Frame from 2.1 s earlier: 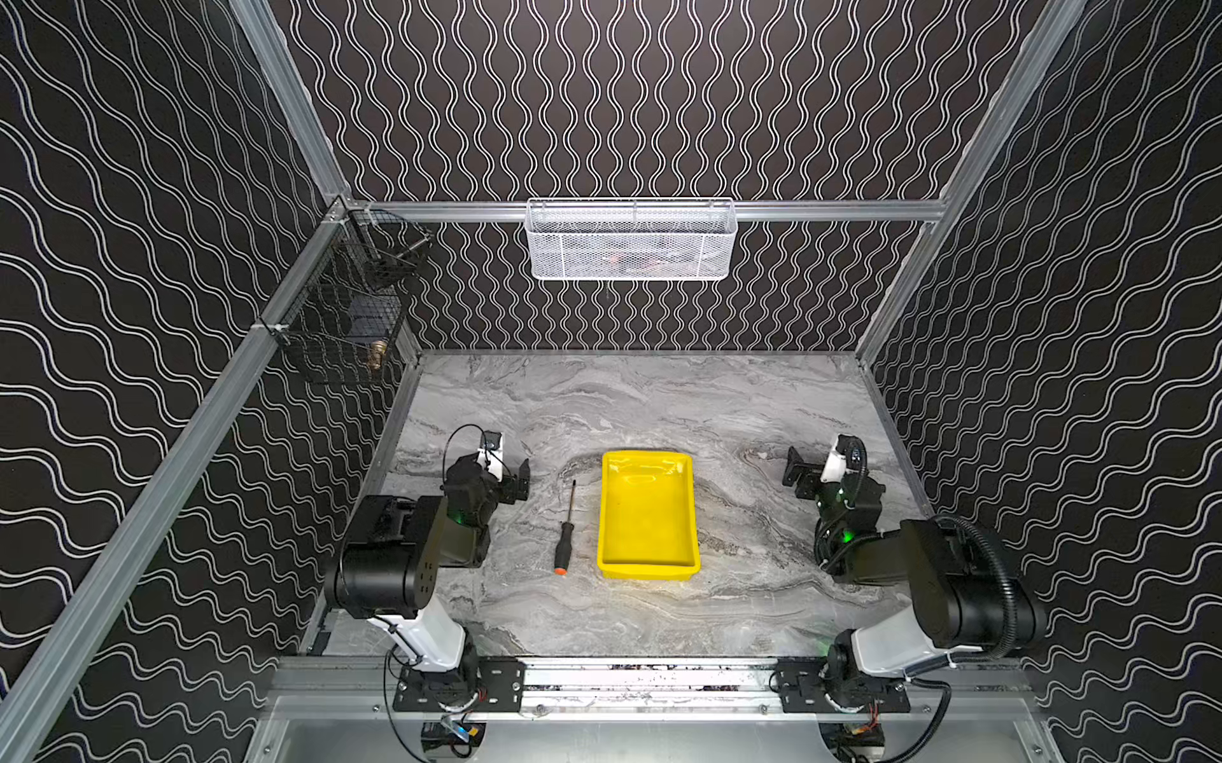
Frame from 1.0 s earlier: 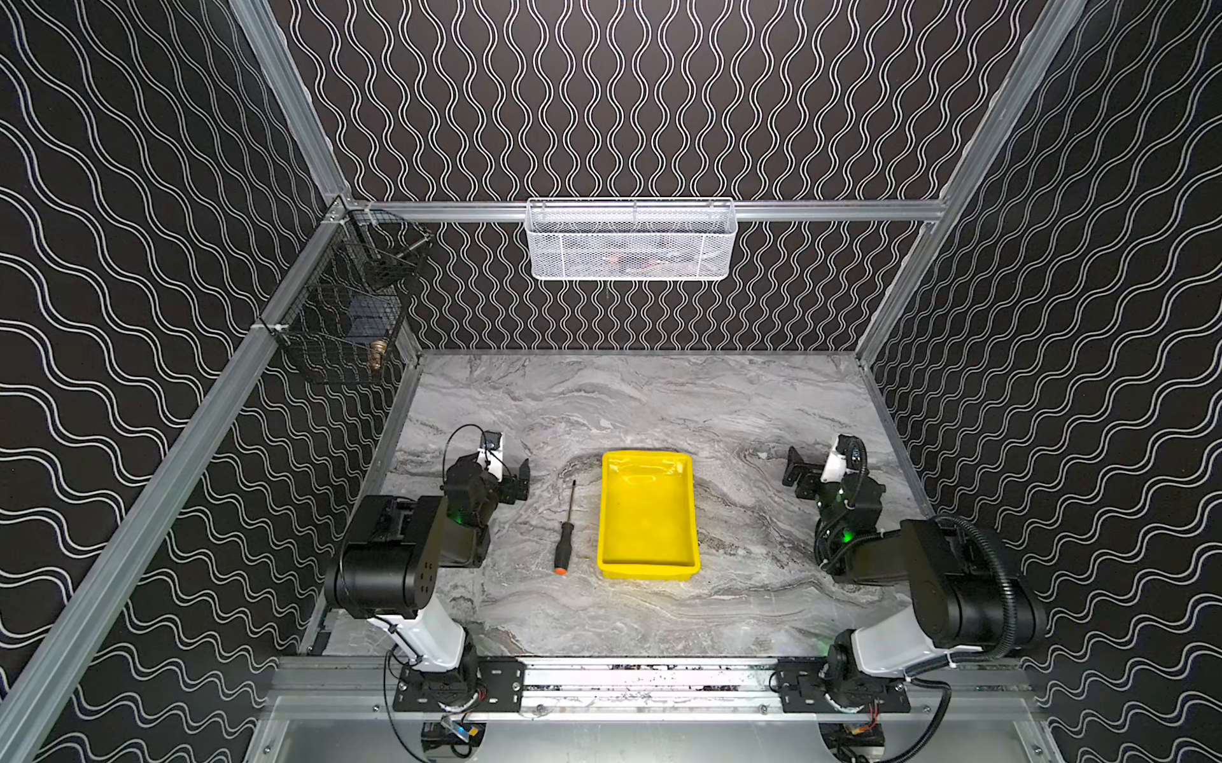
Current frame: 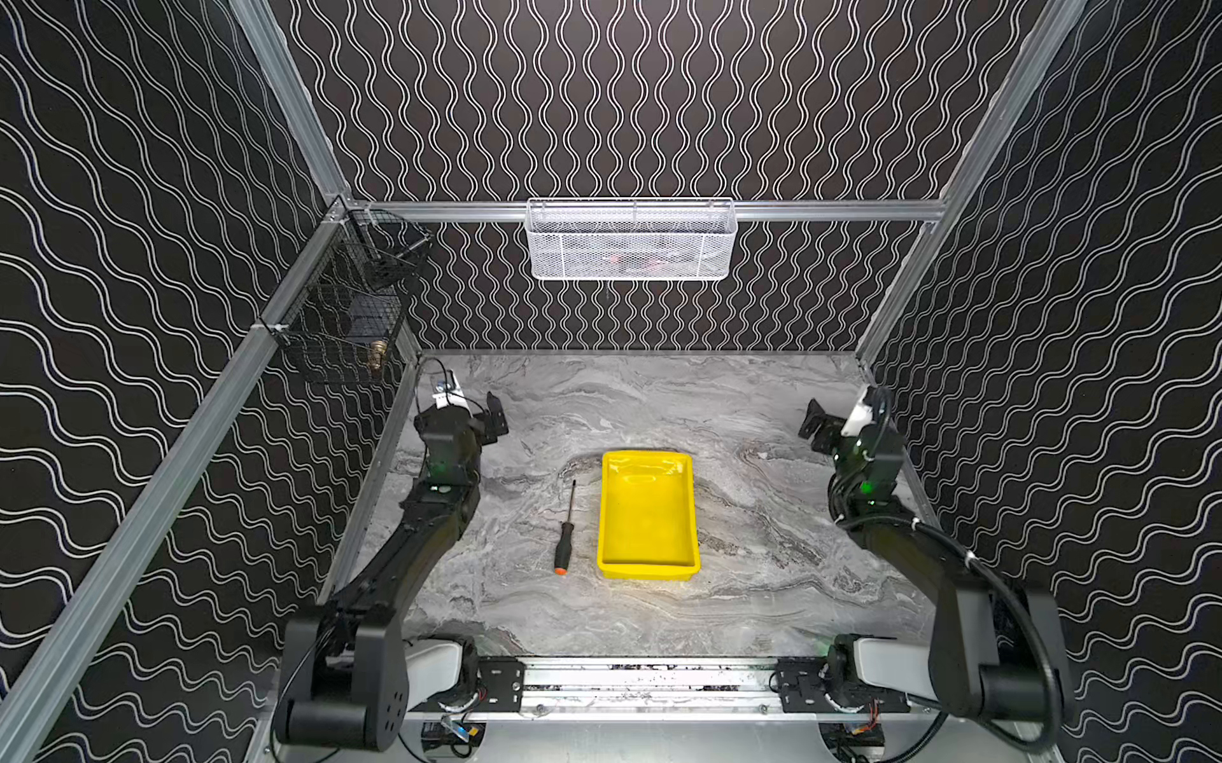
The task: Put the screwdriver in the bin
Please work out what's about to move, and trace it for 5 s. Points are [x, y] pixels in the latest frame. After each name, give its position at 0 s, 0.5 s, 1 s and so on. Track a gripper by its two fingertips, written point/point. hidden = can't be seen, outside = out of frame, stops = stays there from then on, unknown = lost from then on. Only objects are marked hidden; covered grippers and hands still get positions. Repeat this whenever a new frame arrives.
black and orange screwdriver: [565, 534] [565, 534] [565, 534] [565, 534] [565, 534] [565, 534] [564, 532] [563, 528] [563, 523] [565, 505] hidden
left gripper: [491, 393]/[493, 402] [521, 439]/[530, 467] [538, 501]/[557, 513] [547, 541]/[576, 542] [543, 549]/[582, 549] [544, 557]/[578, 557] [548, 557]/[572, 558] [548, 553]/[569, 555] [548, 548]/[569, 550] [550, 528]/[571, 530] [614, 532]/[633, 535]
right gripper: [812, 401]/[800, 433] [785, 413]/[789, 446] [774, 423]/[784, 453] stops

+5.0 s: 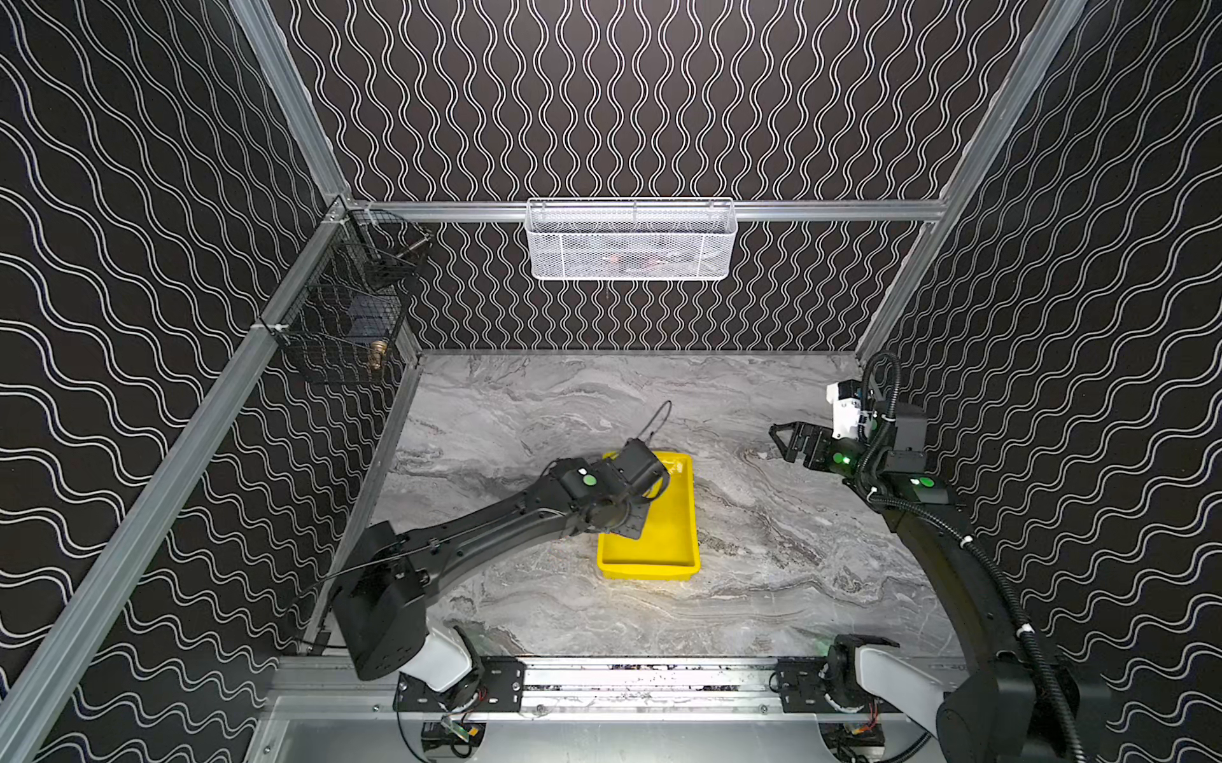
left gripper: [619, 532]/[638, 536] [630, 557]/[647, 561] [630, 561]/[649, 567] [628, 551]/[658, 560] [620, 513]/[651, 523] [603, 448]/[619, 454] [544, 424]/[546, 449] [517, 439]/[521, 462] [508, 448]/[512, 463] [514, 459]/[515, 468] [522, 457]/[522, 466]
right gripper: [771, 427]/[787, 456] [771, 429]/[787, 458] [771, 431]/[787, 460] [769, 431]/[786, 460] [773, 426]/[787, 456] [781, 415]/[793, 448] [805, 410]/[807, 444] [800, 434]/[796, 468] [792, 440]/[788, 474] stops

